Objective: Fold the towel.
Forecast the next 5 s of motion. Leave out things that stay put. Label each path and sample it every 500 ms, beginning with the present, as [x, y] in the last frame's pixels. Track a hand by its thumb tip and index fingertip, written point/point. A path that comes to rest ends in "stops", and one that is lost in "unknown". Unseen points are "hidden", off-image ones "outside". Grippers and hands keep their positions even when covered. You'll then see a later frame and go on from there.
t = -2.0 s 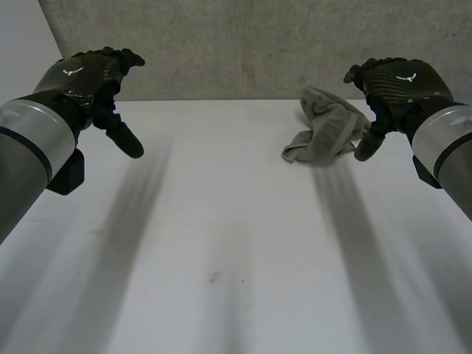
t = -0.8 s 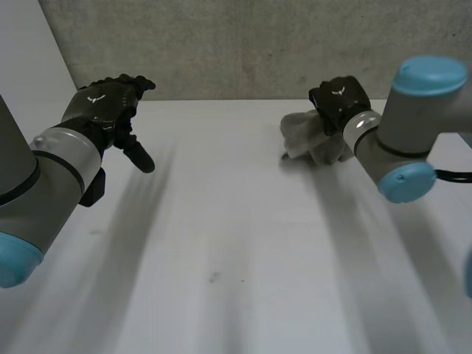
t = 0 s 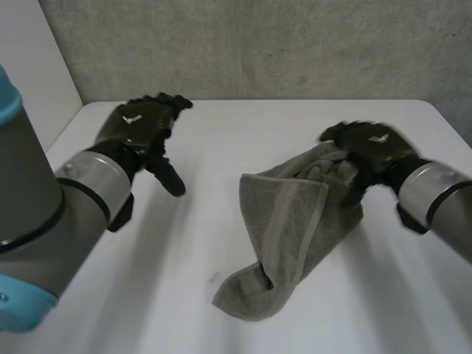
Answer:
gray towel: [294, 225] [294, 225] [292, 225] [272, 226] [256, 226] [256, 226] [256, 226] [251, 226] [232, 156] [240, 238] [239, 227]
left hand: [181, 192]/[191, 105] [266, 251]/[278, 177] [262, 249]/[272, 209] [200, 241]/[209, 199] [157, 231]/[166, 186] [185, 221]/[195, 175] [181, 246]/[190, 218] [181, 232]/[187, 206] [162, 94]/[166, 72] [143, 183]/[149, 162] [139, 187]/[146, 164]
right hand: [347, 205]/[322, 138] [369, 212]/[350, 156] [368, 226]/[350, 172] [364, 231]/[343, 176] [360, 236]/[338, 181] [359, 239]/[337, 184] [356, 240]/[334, 184] [336, 212]/[326, 188] [321, 183]/[310, 153] [311, 255]/[275, 195] [303, 178]/[284, 138]

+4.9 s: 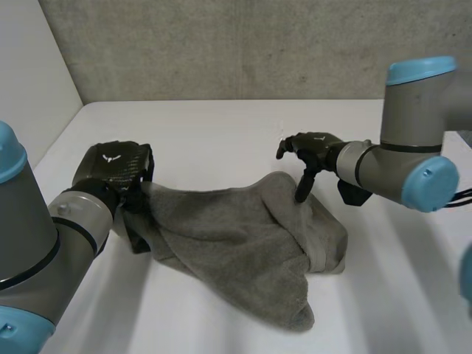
gray towel: [240, 240] [236, 175] [227, 129] [228, 164] [232, 178] [233, 178] [233, 163] [234, 110] [236, 49] [239, 128] [255, 186]
left hand: [140, 206]/[147, 184] [133, 107]/[139, 85] [127, 119]/[132, 99] [122, 187]/[119, 169] [116, 203]/[111, 183] [113, 202]/[108, 182] [90, 174]/[96, 153] outside outside [117, 217]/[127, 198] [107, 218]/[118, 195]
right hand: [299, 200]/[279, 156] [315, 89]/[304, 64] [324, 124]/[303, 95] [323, 208]/[307, 179] [344, 227]/[329, 196] [347, 223]/[333, 205] [386, 154]/[375, 136] outside outside [375, 215]/[360, 192] [423, 224]/[403, 195]

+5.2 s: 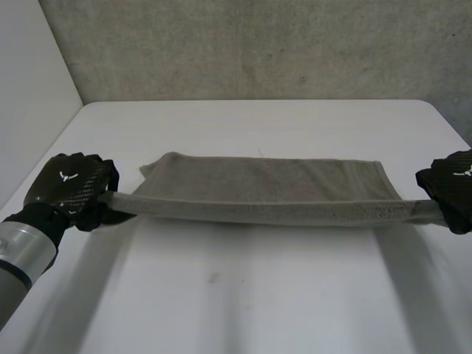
gray towel: [264, 193] [271, 210] [271, 214] [268, 218] [265, 221] [265, 221] [265, 221] [267, 219] [269, 218] [268, 188] [268, 180]
left hand: [101, 219]/[113, 192] [111, 243]/[123, 208] [104, 250]/[114, 196] [107, 236]/[117, 166] [133, 286]/[149, 219] [119, 317]/[136, 247] [116, 310]/[131, 248] [110, 292]/[123, 248] [105, 273]/[114, 248] [72, 203]/[80, 185] [66, 138]/[74, 125]
right hand: [456, 229]/[431, 196] [435, 232]/[415, 203] [428, 239]/[408, 209] [423, 244]/[404, 214] [420, 248]/[402, 218] [419, 249]/[401, 220] [418, 251]/[401, 221] [419, 249]/[401, 220] [420, 247]/[402, 218] [448, 185]/[437, 156] [464, 114]/[452, 93]

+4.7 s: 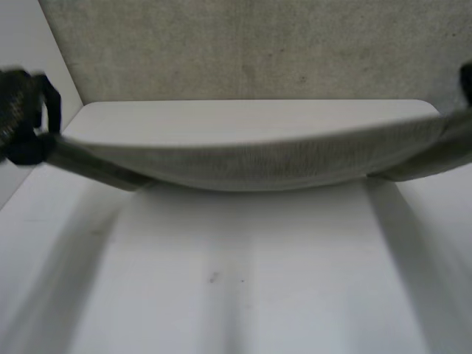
gray towel: [265, 161] [269, 193] [261, 180] [253, 167] [255, 172] [257, 177] [262, 205] [267, 212] [271, 192] [269, 198] [269, 198]
left hand: [44, 150]/[55, 133] [81, 130]/[86, 119] [100, 156]/[106, 146] [119, 182]/[125, 173] [125, 199]/[132, 186] [131, 215]/[140, 200] [106, 249]/[121, 227] [106, 231]/[122, 207] [137, 171]/[147, 150] [144, 171]/[161, 114] [144, 208]/[153, 141]
right hand: [471, 133]/[468, 103] [459, 102]/[442, 86] [421, 151]/[405, 135] [383, 200]/[367, 184] [394, 203]/[381, 188] [406, 206]/[394, 192] [426, 258]/[407, 240] [420, 245]/[401, 225] [393, 167]/[383, 148] [403, 157]/[385, 105] [406, 230]/[391, 184]

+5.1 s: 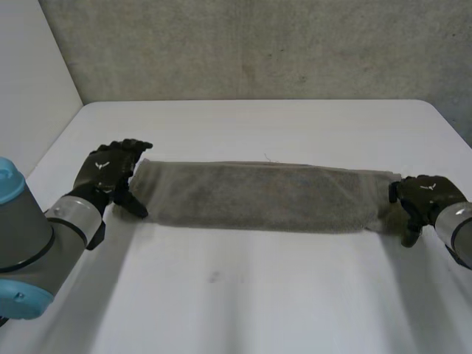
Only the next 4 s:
gray towel: [269, 198] [269, 196] [322, 210] [277, 207] [276, 208] [279, 209] [270, 208] [264, 213] [264, 214]
left hand: [145, 215]/[151, 146] [143, 225]/[150, 156] [143, 225]/[150, 156] [143, 226]/[150, 157] [165, 218]/[175, 146] [183, 210]/[191, 137] [180, 185]/[184, 110] [188, 182]/[193, 107] [228, 211]/[233, 147]
right hand: [406, 244]/[392, 200] [419, 226]/[409, 206] [468, 188]/[459, 170] [223, 254]/[201, 231] [311, 244]/[294, 209] [359, 238]/[348, 209] [285, 217]/[268, 191] [268, 222]/[234, 171] [296, 225]/[271, 171]

